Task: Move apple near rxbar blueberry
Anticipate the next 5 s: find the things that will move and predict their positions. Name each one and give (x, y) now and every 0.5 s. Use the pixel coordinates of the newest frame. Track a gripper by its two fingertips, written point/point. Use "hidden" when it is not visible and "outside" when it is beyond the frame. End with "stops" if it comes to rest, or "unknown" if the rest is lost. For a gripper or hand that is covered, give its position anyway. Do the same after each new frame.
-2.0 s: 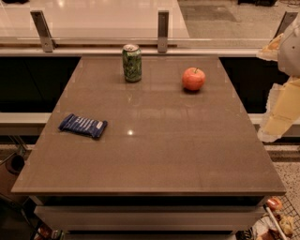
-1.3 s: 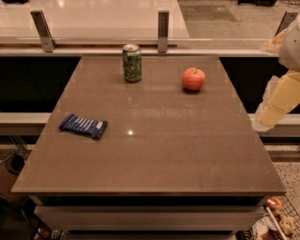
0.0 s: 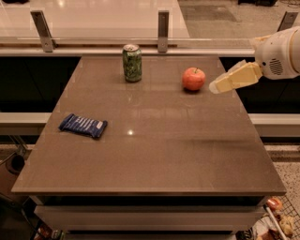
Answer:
robot gripper: (212, 88)/(251, 41) (194, 81)/(232, 44) (181, 82)/(218, 50) (178, 83)/(211, 55) (174, 82)/(206, 56) (174, 81)/(203, 58) (180, 79)/(207, 60) (183, 77)/(201, 65) (183, 76)/(198, 66) (181, 79)/(200, 65) (177, 85)/(209, 63)

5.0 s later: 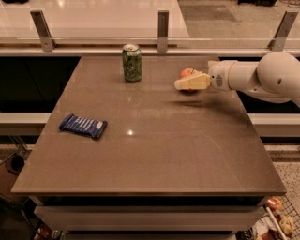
red apple: (190, 79) (190, 79) (190, 79) (189, 79) (188, 80) (187, 78) (184, 72) (175, 71) (162, 83) (146, 99) (127, 117)
robot gripper: (177, 85)/(209, 63) (174, 85)/(205, 65) (174, 84)/(201, 67) (175, 82)/(195, 68) (176, 80)/(190, 70) (174, 78)/(188, 67) (170, 72)/(186, 60) (161, 71)/(178, 57) (146, 84)/(165, 68) (129, 102)/(149, 83) (107, 122)/(130, 99)

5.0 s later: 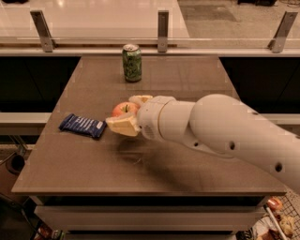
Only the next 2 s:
red apple: (127, 117) (117, 125) (115, 129) (116, 131) (117, 133)
robot gripper: (107, 122)/(130, 99) (98, 130)/(122, 107) (92, 135)/(121, 107) (89, 137)/(124, 104) (86, 139)/(127, 101)

